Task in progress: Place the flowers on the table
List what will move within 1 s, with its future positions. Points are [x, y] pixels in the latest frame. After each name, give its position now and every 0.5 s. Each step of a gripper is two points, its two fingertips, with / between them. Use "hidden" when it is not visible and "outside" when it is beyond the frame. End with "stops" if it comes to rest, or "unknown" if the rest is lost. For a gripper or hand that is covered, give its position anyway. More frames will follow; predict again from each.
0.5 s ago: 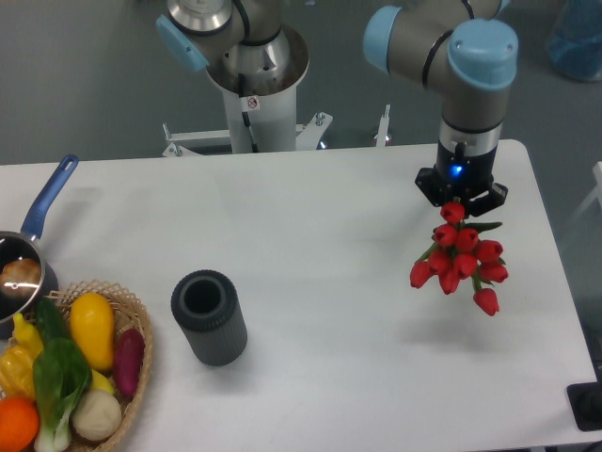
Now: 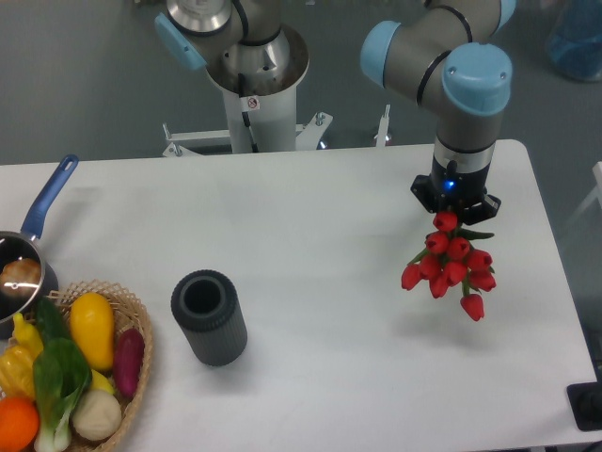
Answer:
red tulip bouquet: [451, 262] [422, 283] [400, 298]
black robot gripper: [445, 222]/[456, 225] [420, 240]/[437, 246] [396, 236]/[455, 255]

